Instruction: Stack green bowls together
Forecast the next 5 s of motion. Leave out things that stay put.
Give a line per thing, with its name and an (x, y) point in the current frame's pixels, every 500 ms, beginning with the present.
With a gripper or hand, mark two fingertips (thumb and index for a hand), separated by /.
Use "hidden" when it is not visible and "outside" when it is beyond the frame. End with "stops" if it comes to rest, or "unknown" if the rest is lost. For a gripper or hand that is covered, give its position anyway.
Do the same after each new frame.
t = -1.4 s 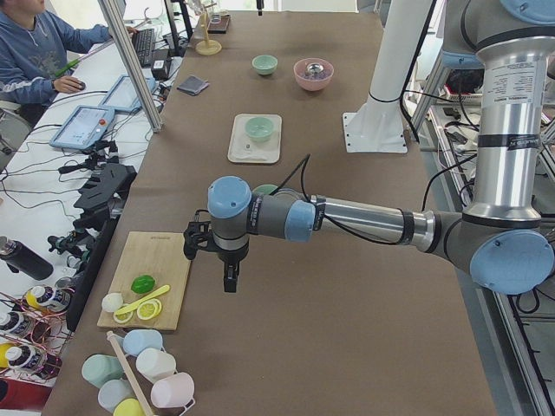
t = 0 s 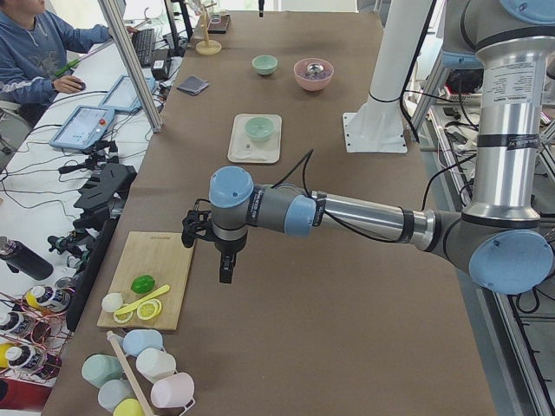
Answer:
green bowl: hidden hidden hidden (268, 200) (268, 200) (268, 200) (268, 197) (268, 193) (267, 188) (263, 170) (256, 141)
robot's left gripper: (228, 279)/(233, 249) (228, 267)/(232, 238) (235, 235)/(237, 210) (243, 221)/(244, 199) (250, 215)/(252, 195) (260, 216)/(261, 199) (261, 219)/(262, 206) (264, 219)/(265, 208) (267, 210)/(267, 209) (261, 177)/(261, 176) (250, 141)/(250, 140)
robot's right gripper: (262, 16)/(262, 9) (261, 17)/(262, 11) (258, 25)/(258, 19) (258, 35)/(257, 28) (259, 43)/(258, 36) (260, 47)/(258, 40) (260, 49)/(258, 41) (260, 49)/(258, 41) (260, 50)/(258, 42) (261, 51)/(259, 44) (262, 55)/(260, 48)

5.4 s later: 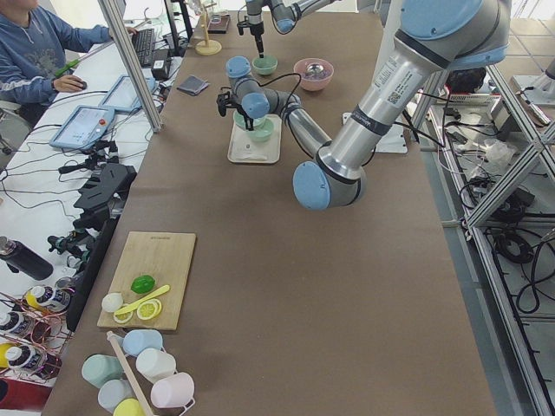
green bowl: (250, 118) (254, 121) (259, 123) stops
green bowl: (265, 65) (265, 65) (265, 65) (264, 65) (264, 64) (263, 64) (251, 70) (245, 83) (246, 102) (249, 107) (251, 113)
hand on the left: (77, 78)/(85, 84) (77, 78)/(85, 84) (77, 78)/(85, 84) (77, 78)/(85, 84) (77, 79)/(84, 85) (71, 74)/(75, 79) (55, 86)/(59, 92) (47, 93)/(50, 99) outside outside outside
hand on the right: (132, 36)/(139, 31) (132, 36)/(138, 31) (132, 36)/(138, 31) (116, 37)/(123, 35) (96, 40)/(102, 40) (94, 44)/(100, 43) (86, 49)/(91, 48) (82, 52)/(87, 50) outside outside outside
robot's left gripper: (252, 130)/(252, 129) (258, 130)/(258, 129) (262, 131)/(262, 131) (262, 133)/(262, 132) (262, 133)/(262, 132) (259, 135)/(259, 126) (247, 135)/(246, 117) (250, 163)/(250, 142) (254, 190)/(255, 168) (254, 203)/(257, 180) (254, 203)/(256, 181)
robot's right gripper: (262, 57)/(260, 49) (262, 58)/(260, 50) (263, 59)/(260, 51) (263, 60)/(261, 53) (262, 58)/(262, 58) (260, 59)/(259, 58) (248, 61)/(248, 60) (246, 76)/(246, 76) (250, 95)/(250, 95) (252, 106)/(252, 105) (254, 109)/(254, 108)

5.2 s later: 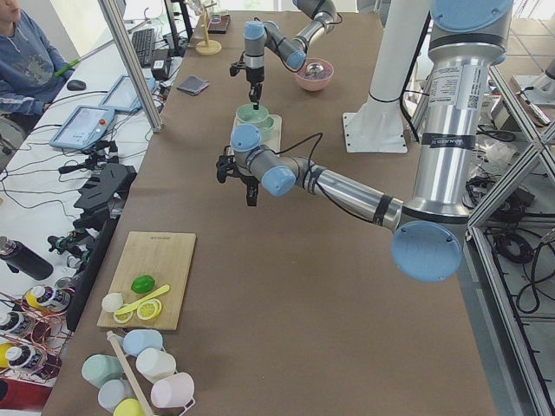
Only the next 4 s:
hand on the left: outside outside outside outside outside (54, 97)/(56, 101) (63, 75)/(68, 78) (66, 69)/(72, 72) (66, 68)/(73, 71)
robot's left gripper: (254, 203)/(256, 181) (254, 202)/(256, 180) (254, 201)/(256, 178) (251, 202)/(253, 180) (243, 216)/(247, 192) (246, 259)/(254, 233) (253, 280)/(260, 253) (250, 283)/(255, 253) (250, 285)/(256, 255)
robot's right gripper: (256, 109)/(256, 108) (257, 110)/(258, 109) (254, 109)/(258, 101) (244, 88)/(249, 81) (236, 43)/(238, 37) (242, 13)/(241, 6) (254, 5)/outside stops

